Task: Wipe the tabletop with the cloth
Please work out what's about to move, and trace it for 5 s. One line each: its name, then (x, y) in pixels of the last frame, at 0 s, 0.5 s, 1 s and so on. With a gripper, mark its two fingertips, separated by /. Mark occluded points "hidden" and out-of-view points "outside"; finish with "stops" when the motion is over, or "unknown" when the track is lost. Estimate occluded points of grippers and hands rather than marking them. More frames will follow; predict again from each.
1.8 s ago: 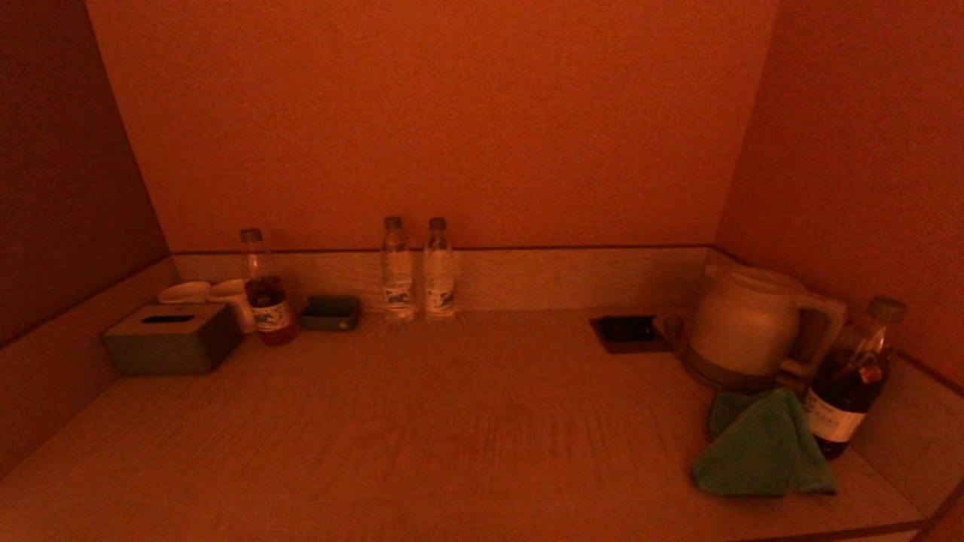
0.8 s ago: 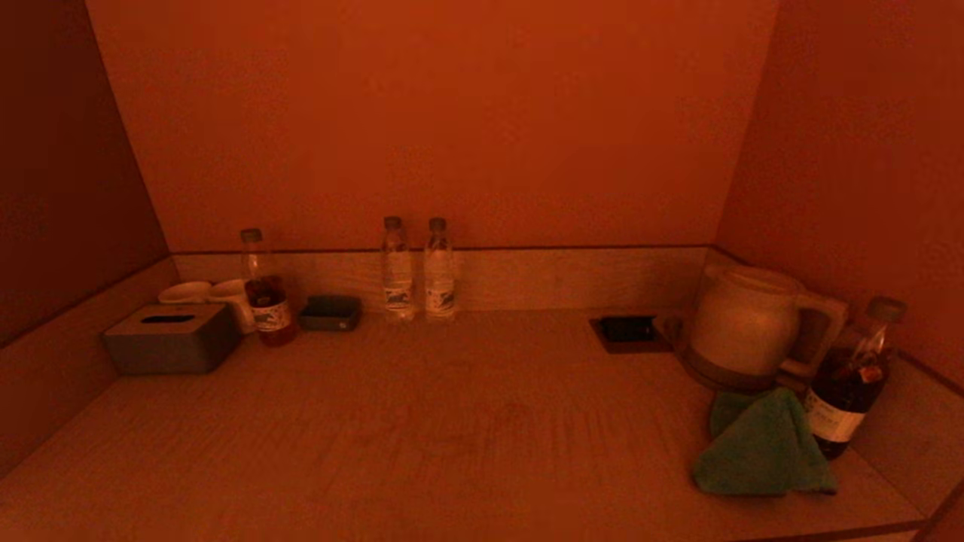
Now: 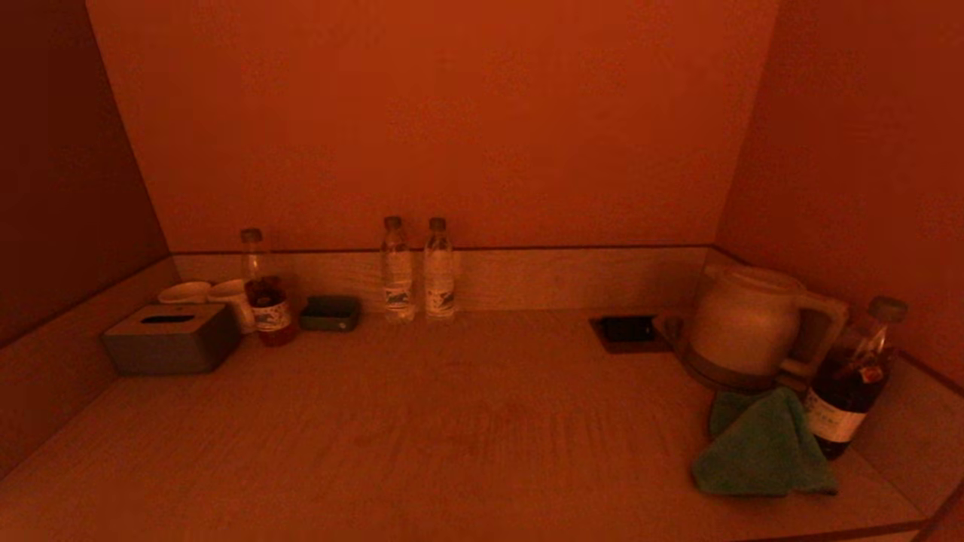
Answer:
robot's right gripper: outside outside outside outside (836, 196)/(837, 196) (770, 290)/(771, 290) (747, 375)/(748, 375) (749, 381)/(749, 381) (750, 394)/(750, 394) (741, 400)/(761, 401) (721, 402)/(780, 406)

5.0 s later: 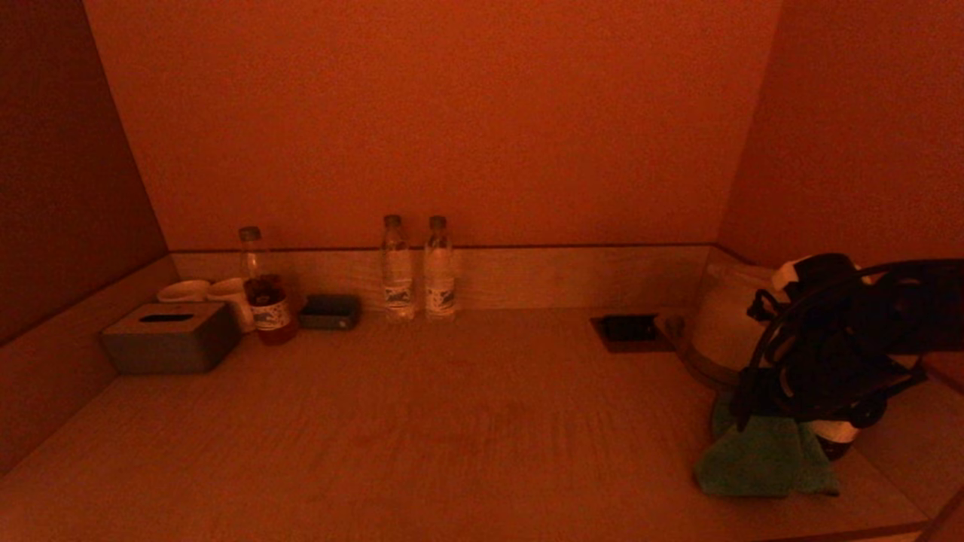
green cloth: (761, 449) (761, 449) (762, 449) (764, 450) (767, 447) (762, 422) (747, 360) (718, 227) (638, 240) (558, 254) (492, 276)
robot's right gripper: (721, 402)/(780, 406) (711, 408)/(782, 413) (702, 415)/(776, 420) (705, 425)/(781, 432) (725, 427)/(764, 431) (741, 413)/(746, 413) (724, 337)/(729, 337) (703, 203)/(708, 204) (640, 200)/(645, 200) (558, 219)/(562, 219) (466, 243)/(470, 242)

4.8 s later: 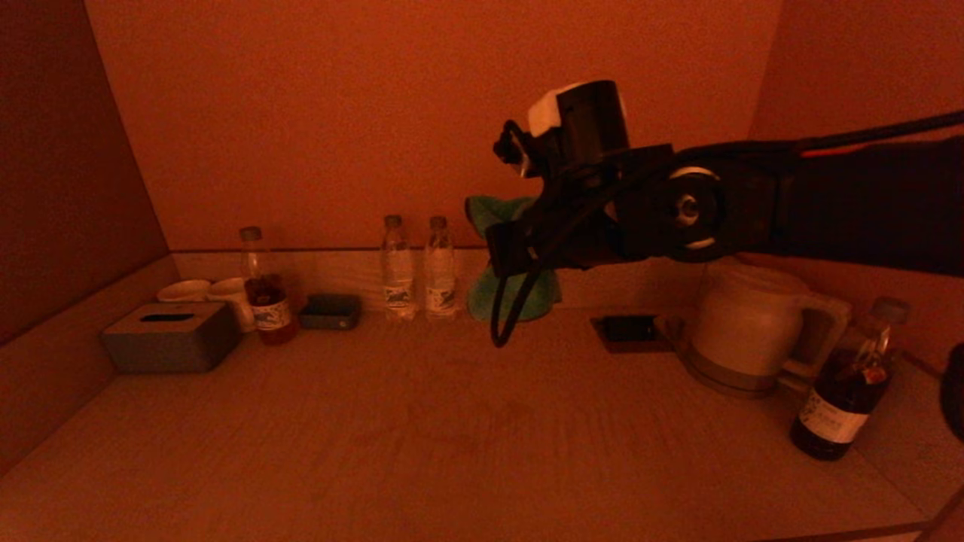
green cloth: (511, 262) (465, 296) (419, 331) (380, 365) (343, 400) (318, 427) (312, 446) (342, 437) (375, 416) (416, 396) (446, 379)
robot's right gripper: (496, 242)/(500, 241) (436, 269)/(440, 268) (392, 311)/(396, 309) (372, 342)/(376, 340) (335, 373)/(339, 370) (301, 405)/(306, 402) (299, 427)/(303, 424) (339, 416)/(342, 413) (379, 406)/(382, 404) (413, 389)/(416, 387) (443, 370)/(446, 368)

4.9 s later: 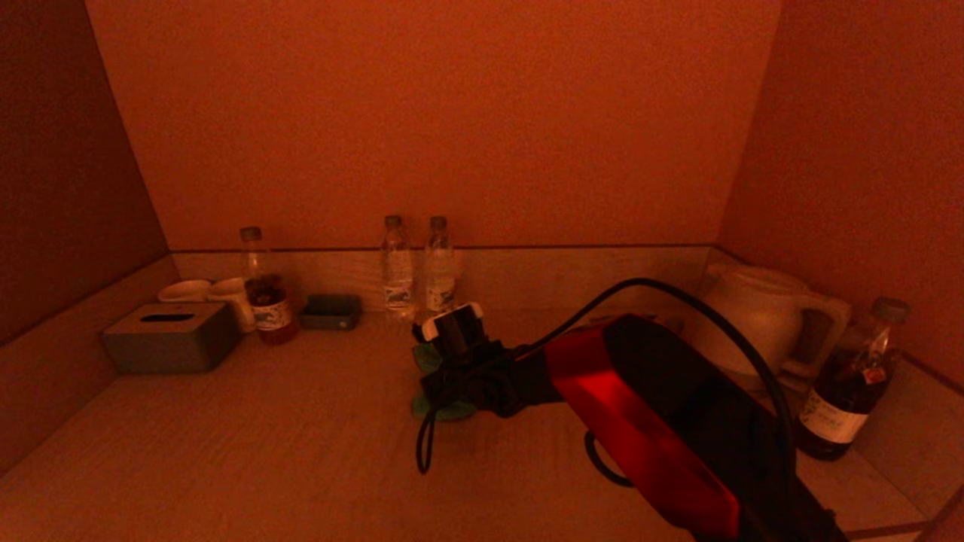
green cloth: (444, 381) (453, 368) (447, 361) (422, 364) (406, 384) (408, 394) (406, 421) (415, 428) (425, 432) (436, 436) (461, 423)
robot's right gripper: (440, 372)/(443, 370) (445, 353)/(448, 352) (439, 341)/(442, 340) (409, 345)/(412, 343) (391, 367)/(395, 365) (395, 383)/(398, 380) (388, 410)/(391, 408) (379, 423)/(383, 420) (391, 429)/(395, 426) (422, 419)/(426, 417) (469, 404)/(472, 402)

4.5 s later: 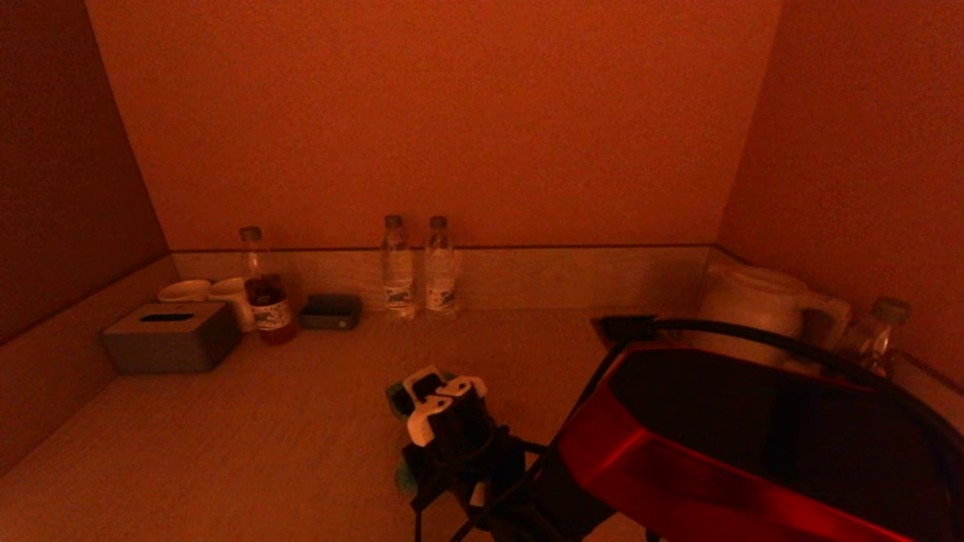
green cloth: (437, 437) (463, 422) (490, 407) (488, 395) (475, 388) (463, 383) (458, 381) (451, 371) (450, 327) (456, 295) (476, 279)
robot's right gripper: (426, 417)/(430, 415) (472, 402)/(475, 401) (487, 392)/(491, 391) (480, 375)/(483, 374) (467, 370)/(470, 369) (453, 369)/(456, 368) (449, 367)/(452, 365) (442, 351)/(445, 349) (438, 307)/(442, 305) (448, 266)/(452, 265) (472, 260)/(476, 259)

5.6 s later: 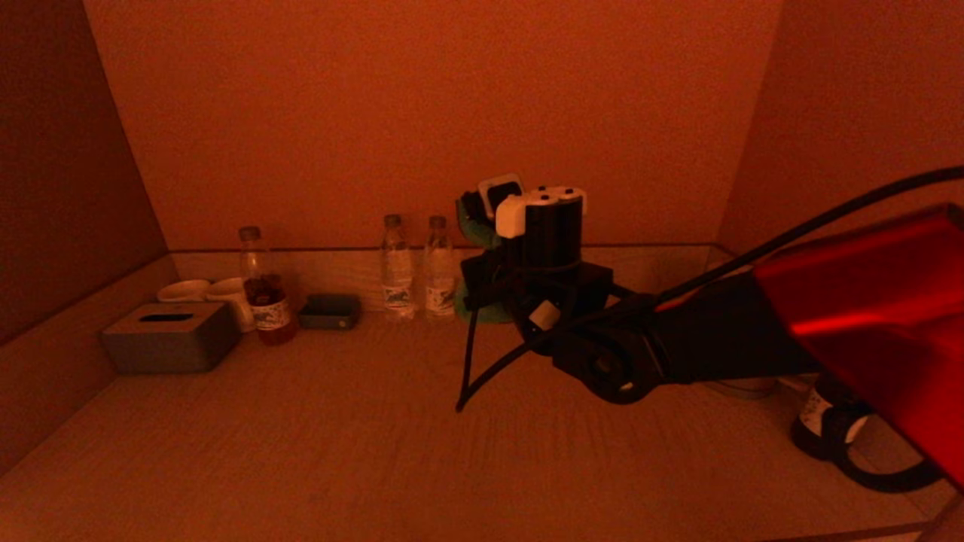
green cloth: (494, 262) (493, 258) (479, 250) (470, 263) (455, 297) (449, 315) (448, 333) (446, 351) (450, 358) (458, 356) (474, 340)
robot's right gripper: (487, 241)/(491, 240) (485, 238)/(489, 237) (473, 229)/(477, 228) (466, 238)/(470, 237) (448, 275)/(452, 274) (444, 291)/(448, 290) (433, 328)/(436, 327) (432, 337)/(435, 335) (433, 344)/(436, 343) (447, 340)/(450, 339) (465, 325)/(468, 323)

